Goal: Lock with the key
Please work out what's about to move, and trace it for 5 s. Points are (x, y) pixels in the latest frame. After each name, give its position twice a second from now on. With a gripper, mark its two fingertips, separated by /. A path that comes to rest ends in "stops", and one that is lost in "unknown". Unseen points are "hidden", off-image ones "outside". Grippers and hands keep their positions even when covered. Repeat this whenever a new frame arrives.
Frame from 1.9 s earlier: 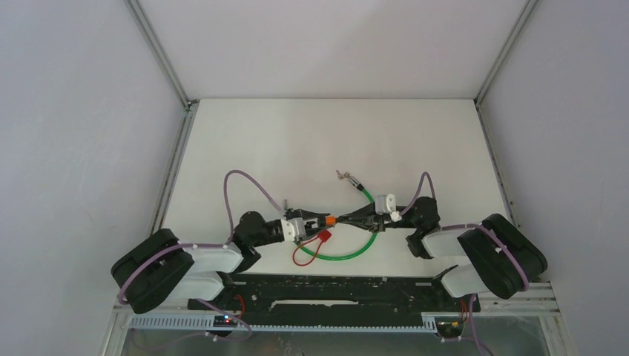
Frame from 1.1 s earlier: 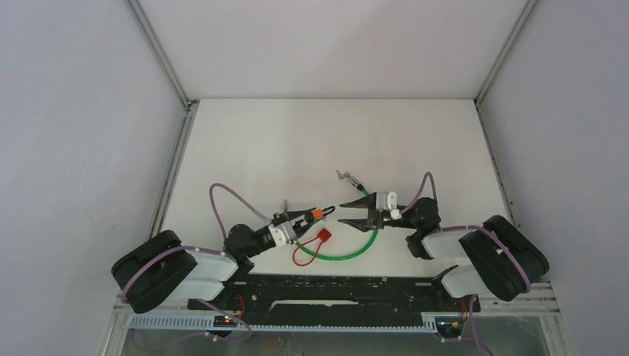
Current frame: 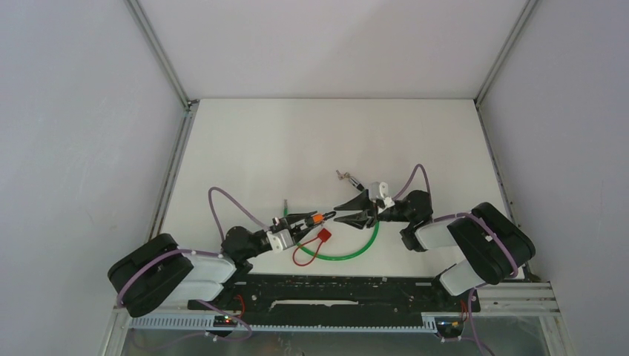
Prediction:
robot's right gripper: (333, 217)/(333, 209) (333, 215)/(333, 213) (334, 215)/(334, 215) (336, 215)/(336, 214) (341, 213)/(341, 213) (345, 214)/(345, 214) (342, 212)/(342, 212) (342, 210)/(345, 202) (333, 213)/(334, 205) (329, 223)/(329, 215) (325, 220)/(326, 210)

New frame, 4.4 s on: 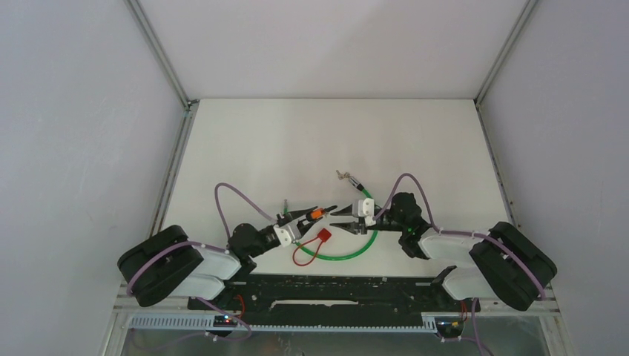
orange padlock: (320, 212) (321, 215) (321, 215) (322, 217) (324, 222) (325, 227) (323, 223) stops
black-headed keys: (303, 221) (304, 224) (304, 224) (304, 226) (306, 230) (307, 234) (306, 230) stops
robot's left gripper: (319, 208)/(322, 214) (320, 210)/(324, 217) (321, 211)/(324, 218) (322, 212)/(324, 219) (324, 216)/(326, 223) (327, 224)/(329, 232) (323, 214)/(326, 221) (319, 208)/(322, 215) (320, 214)/(322, 220) stops
robot's right gripper: (329, 223)/(330, 215) (325, 221)/(326, 211) (326, 209)/(326, 208) (326, 211)/(326, 211) (327, 212)/(327, 212) (325, 218)/(325, 217) (327, 213)/(330, 200) (333, 215)/(337, 201) (338, 213)/(342, 200) (337, 218)/(338, 208) (334, 217)/(335, 211)

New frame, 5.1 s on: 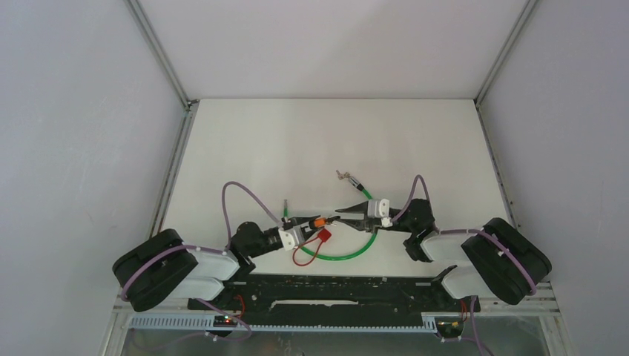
orange padlock: (322, 222) (322, 220) (321, 221) (319, 224) (317, 226) (316, 228) (315, 226) (314, 223) (310, 221) stops
robot's left gripper: (321, 217)/(324, 224) (321, 216)/(324, 223) (320, 216)/(322, 223) (320, 219)/(322, 225) (319, 223)/(321, 230) (318, 226)/(320, 233) (318, 225)/(320, 232) (316, 220)/(318, 226) (310, 219)/(313, 225) (306, 218)/(309, 224) (305, 221)/(308, 227)
robot's right gripper: (334, 217)/(335, 211) (334, 216)/(334, 215) (332, 218)/(332, 216) (330, 219)/(330, 218) (327, 224)/(327, 223) (324, 225)/(324, 224) (322, 225)/(322, 223) (318, 221)/(318, 219) (312, 219)/(312, 217) (309, 218)/(308, 216) (307, 220)/(307, 219)

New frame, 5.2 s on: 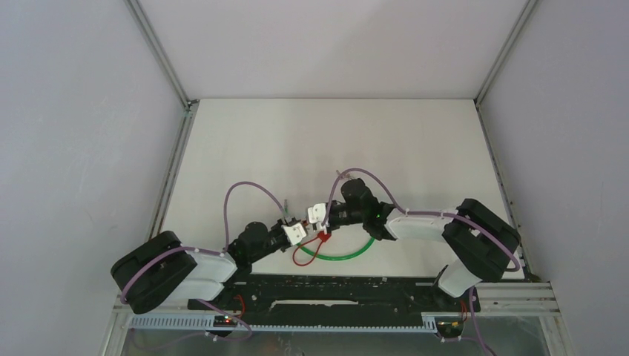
orange padlock: (306, 222) (305, 225) (307, 223) (311, 220) (316, 217) (318, 217) (322, 220) (324, 223) (331, 217) (337, 210) (338, 210)
black-headed keys: hidden hidden hidden hidden (300, 225) (303, 225) (306, 223) (308, 224) (312, 219) (316, 212) (316, 212)
robot's left gripper: (303, 222)/(306, 228) (302, 224)/(305, 230) (306, 224)/(308, 230) (311, 218)/(314, 224) (316, 212)/(320, 219) (318, 213)/(321, 220) (322, 216)/(324, 223) (323, 221)/(324, 227) (319, 204)/(326, 220) (313, 198)/(319, 209) (317, 205)/(321, 213)
robot's right gripper: (306, 222)/(306, 220) (305, 226)/(304, 225) (309, 226)/(309, 224) (317, 217)/(317, 216) (324, 219)/(325, 210) (329, 215)/(332, 204) (324, 227)/(325, 212) (324, 224)/(324, 223) (328, 216)/(328, 215) (338, 210)/(338, 208) (338, 210)/(339, 208)

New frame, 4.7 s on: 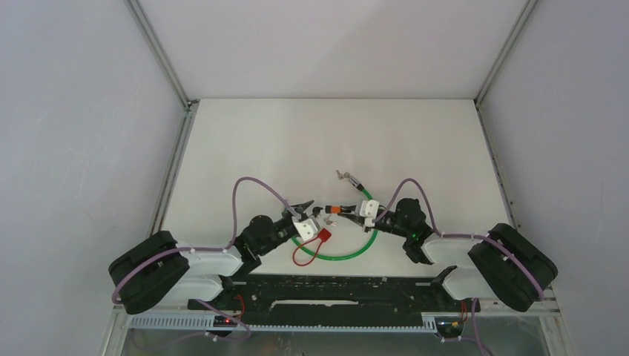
orange padlock: (338, 209) (337, 210) (339, 211) (338, 208) (345, 204) (367, 190) (354, 201) (344, 213) (340, 220) stops
black-headed keys: (316, 211) (316, 213) (316, 212) (315, 208) (322, 200) (352, 177) (332, 192) (320, 213) (317, 222) stops
robot's left gripper: (315, 202)/(319, 210) (319, 207)/(322, 213) (321, 211)/(321, 211) (319, 204)/(319, 204) (320, 201)/(320, 201) (310, 200)/(310, 200) (309, 197)/(314, 206) (321, 211)/(325, 222) (323, 219)/(325, 224) stops
robot's right gripper: (338, 210)/(339, 208) (338, 211)/(338, 209) (340, 211)/(340, 210) (341, 207)/(341, 205) (344, 205)/(344, 203) (371, 190)/(373, 189) (351, 207)/(351, 205) (343, 214)/(343, 212) (340, 220)/(340, 219) stops

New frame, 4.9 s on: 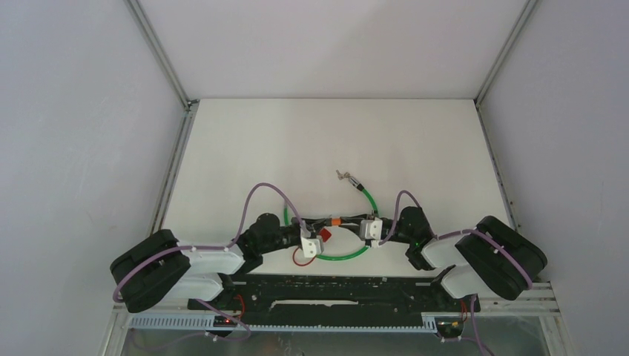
orange padlock: (338, 221) (339, 217) (342, 216) (350, 206) (341, 201) (334, 197) stops
black-headed keys: (317, 224) (318, 220) (319, 219) (300, 209) (297, 202) (289, 203) (297, 211) (304, 217) stops
robot's left gripper: (326, 222)/(326, 222) (326, 216)/(326, 216) (327, 214)/(327, 214) (306, 209)/(306, 209) (304, 195)/(313, 219) (283, 175)/(307, 190) (264, 169)/(292, 174) (259, 157)/(290, 159) (267, 165)/(296, 169) stops
robot's right gripper: (338, 221)/(339, 219) (341, 215)/(341, 214) (344, 215)/(344, 213) (355, 207)/(356, 205) (340, 199)/(341, 198) (333, 202)/(334, 199) (337, 199)/(342, 192) (343, 186)/(357, 179) (362, 179)/(377, 176) (360, 190)/(374, 187) (353, 190)/(368, 185)

